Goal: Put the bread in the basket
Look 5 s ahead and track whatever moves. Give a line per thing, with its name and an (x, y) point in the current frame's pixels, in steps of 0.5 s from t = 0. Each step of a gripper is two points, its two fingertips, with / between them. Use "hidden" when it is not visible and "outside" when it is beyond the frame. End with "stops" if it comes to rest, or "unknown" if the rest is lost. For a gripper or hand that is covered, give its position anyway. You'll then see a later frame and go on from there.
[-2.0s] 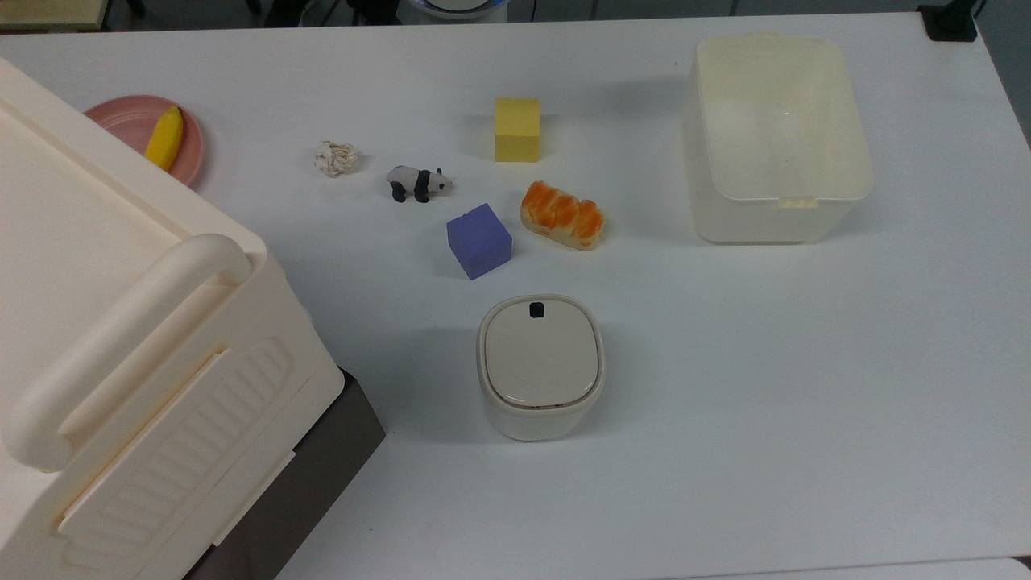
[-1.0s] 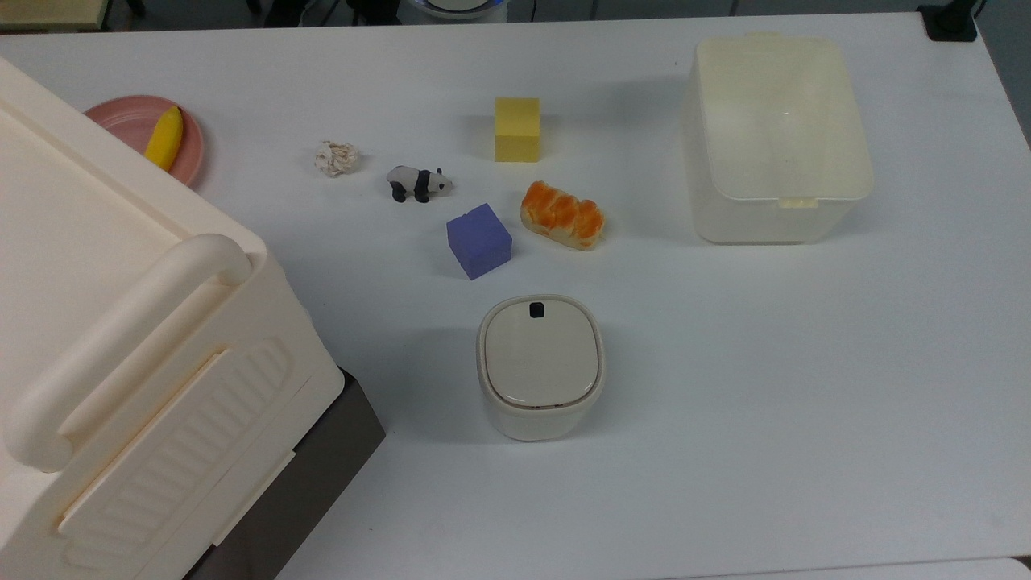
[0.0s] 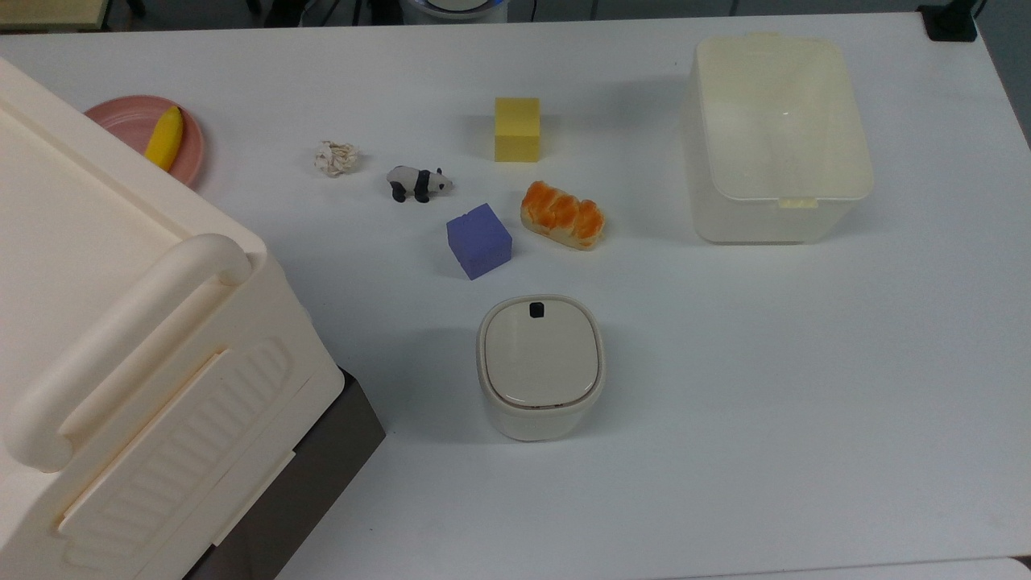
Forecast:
gripper: outside outside outside outside (396, 3)/(488, 4) (418, 74)/(499, 72) (470, 140)/(533, 127) (482, 167)/(518, 127) (516, 183)/(545, 139) (566, 216)/(590, 171) (560, 229)/(589, 184)

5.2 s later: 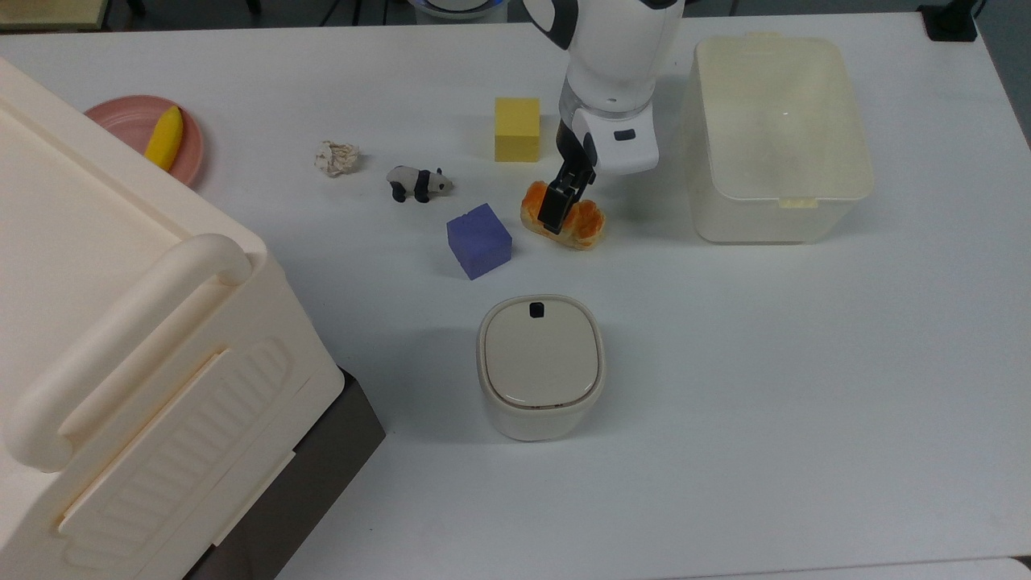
orange-topped bread roll: (562, 216) (562, 216) (564, 214) (565, 210) (573, 171) (633, 115) (709, 66) (769, 38) (750, 90) (745, 119) (749, 116)
gripper: (554, 230)/(585, 186) (551, 236)/(581, 191) (553, 236)/(577, 200) (560, 223)/(568, 212) (565, 187)/(570, 181) (633, 99)/(640, 93) (696, 79)/(703, 74) (771, 41)/(776, 36) (758, 60)/(774, 39) (753, 65)/(786, 23) (673, 102)/(724, 65)

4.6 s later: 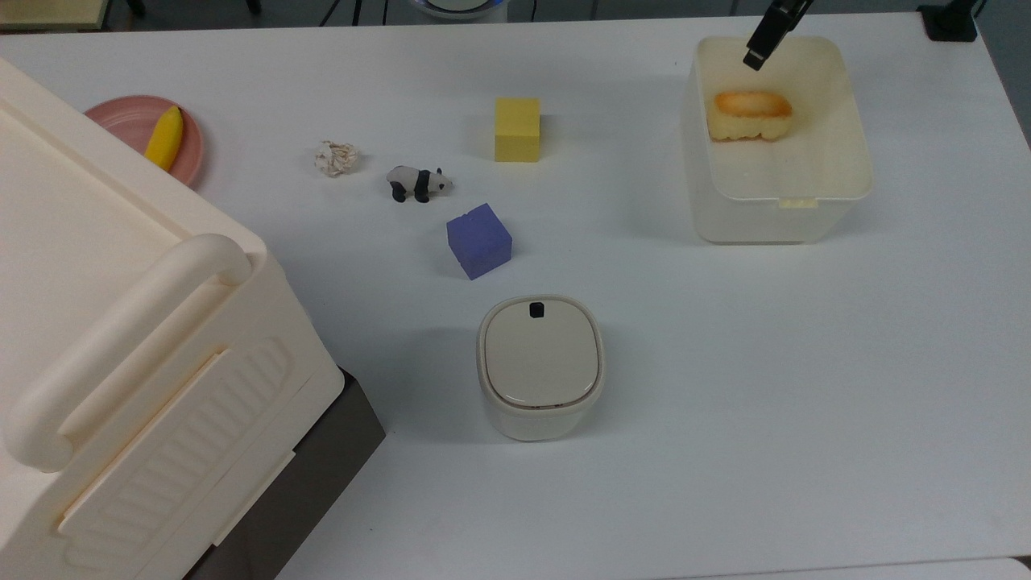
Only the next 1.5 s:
gripper: (749, 67)/(783, 25) (633, 111)/(691, 77) (449, 86)/(534, 78) (375, 66)/(466, 67)

